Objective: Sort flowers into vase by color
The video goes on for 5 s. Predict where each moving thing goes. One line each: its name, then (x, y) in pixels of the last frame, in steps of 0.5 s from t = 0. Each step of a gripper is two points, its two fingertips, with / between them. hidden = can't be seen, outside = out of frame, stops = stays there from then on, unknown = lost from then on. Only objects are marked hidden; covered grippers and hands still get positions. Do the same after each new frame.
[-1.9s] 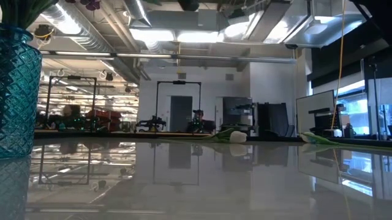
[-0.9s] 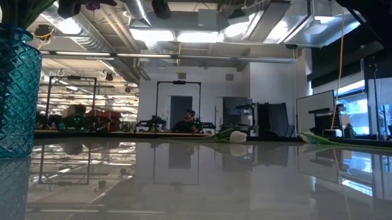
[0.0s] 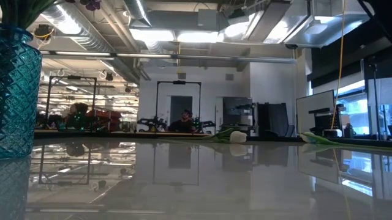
white tulip with green leaves: hidden (49, 7) (50, 18) (53, 21) (55, 26) (52, 30) (36, 28) (29, 26) hidden hidden hidden
left gripper: outside (54, 11)/(60, 12) (55, 20)/(62, 20) (58, 27)/(66, 27) (59, 35)/(66, 35) (49, 38)/(58, 36) (28, 31)/(41, 29) outside outside outside outside
right gripper: outside outside outside outside outside outside outside outside outside (198, 99)/(215, 100) (217, 127)/(227, 127)

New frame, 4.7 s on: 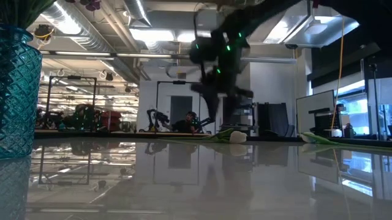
white tulip with green leaves: (219, 136) (220, 137) (209, 111) (186, 60) (177, 33) (163, 28) (169, 98) (173, 140) (173, 140) (173, 139) (172, 122)
right gripper: (213, 120)/(226, 120) (220, 132)/(227, 132) (213, 112)/(216, 112) (195, 57)/(197, 57) (189, 29)/(191, 28) (185, 11)/(188, 10) outside outside (172, 83)/(179, 81) (168, 117)/(175, 116) (165, 145)/(171, 144)

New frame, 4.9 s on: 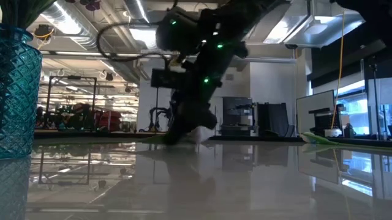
white tulip with green leaves: (173, 139) (171, 55) (170, 4) hidden hidden hidden hidden hidden hidden hidden hidden

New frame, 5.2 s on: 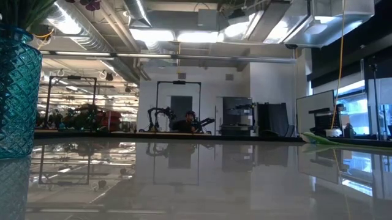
white tulip with green leaves: (40, 18) (56, 29) stops
light blue tulip: (328, 141) (328, 141) (328, 141) (328, 141) (328, 141) (290, 112) (241, 62) hidden hidden hidden hidden
right gripper: outside outside (246, 95)/(265, 88) (276, 116)/(289, 112) (306, 138)/(312, 136) (281, 112)/(284, 110) (239, 59)/(243, 59) outside outside outside outside

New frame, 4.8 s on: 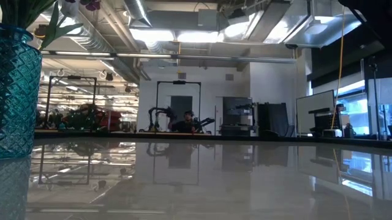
white tulip with green leaves: (56, 29) (56, 29) (76, 71) (105, 134) stops
light blue tulip: hidden hidden hidden hidden hidden (94, 71) (108, 125) (110, 137) stops
white tulip with green leaves: hidden hidden hidden (98, 130) (99, 131) (99, 131) (99, 131) (99, 131) (100, 131) (100, 131) (110, 128)
clear glass vase: hidden hidden hidden (56, 128) (59, 126) (60, 126) (60, 126) (60, 126) (61, 126) (62, 126) (77, 123)
left gripper: outside outside outside outside outside (106, 72)/(101, 71) (86, 98)/(91, 95) (72, 119)/(82, 119) (80, 128)/(87, 126) (92, 133)/(95, 130) (98, 129)/(107, 126)

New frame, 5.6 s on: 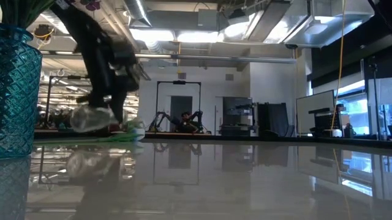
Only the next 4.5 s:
white tulip with green leaves: (121, 125) (125, 75) (101, 49) (118, 52) (135, 48) (148, 56) (163, 49) (165, 49) (163, 51) (170, 52)
clear glass vase: (94, 119) (107, 86) (98, 85) (109, 83) (128, 77) (141, 84) (157, 78) (164, 79) (167, 84) (176, 89)
left gripper: (105, 124)/(121, 123) (112, 78)/(124, 74) (101, 71)/(115, 70) (116, 70)/(124, 68) (139, 62)/(142, 60) (154, 70)/(158, 68) (170, 71)/(172, 69) (172, 70)/(176, 68) (172, 69)/(177, 66) (155, 87)/(158, 79)
right gripper: outside outside outside outside (149, 35)/(170, 46) (139, 67)/(159, 80) (145, 79)/(167, 88) (150, 84)/(168, 90) (153, 88)/(167, 91) (162, 97)/(171, 97)

